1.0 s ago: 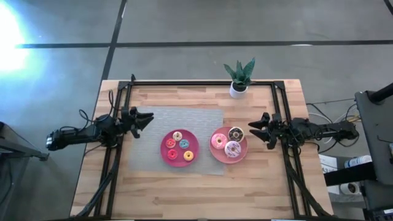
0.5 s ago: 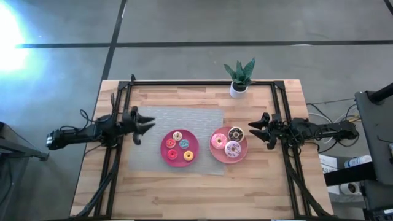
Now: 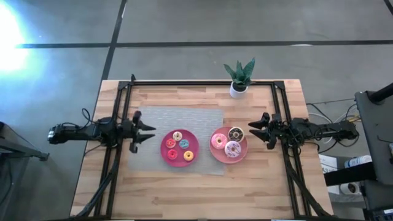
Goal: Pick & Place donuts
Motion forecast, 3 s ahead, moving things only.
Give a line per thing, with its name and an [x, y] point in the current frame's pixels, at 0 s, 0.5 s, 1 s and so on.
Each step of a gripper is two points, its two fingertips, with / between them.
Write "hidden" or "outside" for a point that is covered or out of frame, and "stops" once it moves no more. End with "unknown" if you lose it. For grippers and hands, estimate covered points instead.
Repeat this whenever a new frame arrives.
robot's right gripper: [249, 131]/[248, 125] [249, 131]/[248, 125] [249, 132]/[249, 125] [250, 142]/[248, 133] stops

